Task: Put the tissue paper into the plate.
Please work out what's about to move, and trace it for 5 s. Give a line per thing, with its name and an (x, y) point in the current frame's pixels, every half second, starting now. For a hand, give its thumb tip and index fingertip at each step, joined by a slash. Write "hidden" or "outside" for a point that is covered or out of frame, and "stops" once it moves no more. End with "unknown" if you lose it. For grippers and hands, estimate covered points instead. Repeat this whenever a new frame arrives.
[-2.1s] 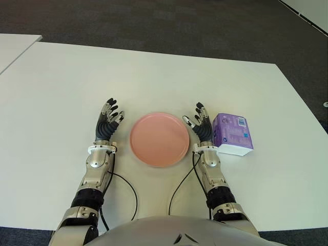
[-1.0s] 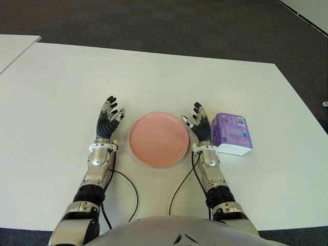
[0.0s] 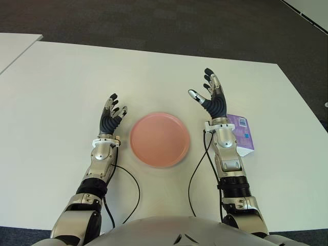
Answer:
right robot hand: (189, 91)/(207, 69) (204, 83)/(222, 54) (218, 84)/(233, 50) (231, 99)/(237, 60) (239, 111)/(239, 70) (243, 121)/(238, 80) (247, 131)/(238, 89) (239, 134)/(230, 93) (232, 136)/(222, 97) (228, 137)/(219, 100) (228, 136)/(220, 102)

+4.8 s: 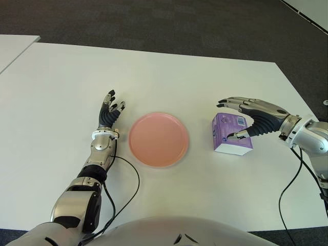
right robot hand: (227, 137)/(219, 101) (228, 135)/(223, 103) (231, 139)/(228, 107) (232, 142)/(230, 110) (231, 144)/(228, 112) (229, 145)/(226, 115) (227, 147)/(223, 117) (225, 146)/(222, 116) (224, 145)/(221, 116) (227, 143)/(225, 113) (228, 141)/(227, 112)

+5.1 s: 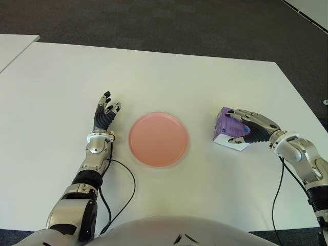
purple tissue pack: (234, 129) (232, 128) (227, 123) (226, 121) (225, 121) (224, 121) (222, 121) (221, 121) (217, 120) (209, 117) (202, 112)
right robot hand: (229, 141)/(228, 112) (224, 143)/(225, 113) (216, 139)/(219, 109) (214, 137)/(218, 107) (212, 137)/(217, 107) (211, 135)/(217, 107) (207, 132)/(218, 109) (205, 130)/(216, 109) (203, 129)/(213, 108) (195, 127)/(205, 106) (188, 121)/(197, 99)

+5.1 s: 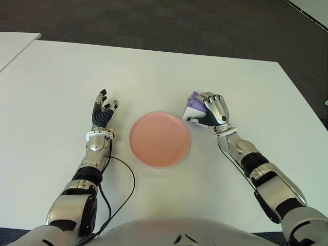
purple tissue pack: (200, 110) (187, 92) (173, 97) (162, 101) (163, 111) (164, 121) (166, 125) (169, 122) stops
pink plate: (159, 139) (159, 139) (159, 139) (159, 139) (159, 139) (159, 139) (161, 136) (165, 132) stops
right robot hand: (187, 120)/(196, 98) (172, 103)/(183, 78) (158, 111)/(167, 84) (148, 117)/(155, 89) (150, 126)/(154, 99) (152, 135)/(154, 110) (154, 138)/(155, 114) (157, 134)/(159, 112) (157, 135)/(159, 113) (158, 138)/(157, 112) (159, 141)/(154, 110)

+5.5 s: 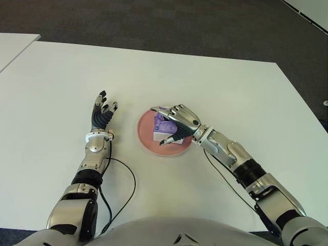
right robot hand: (160, 144)/(151, 109) (161, 137)/(154, 99) (162, 131)/(157, 90) (165, 112)/(168, 72) (171, 93)/(183, 59) (189, 91)/(209, 74) (199, 94)/(219, 86) (209, 98)/(229, 93) (210, 101)/(229, 96) (209, 103)/(226, 96) (209, 103)/(224, 96)

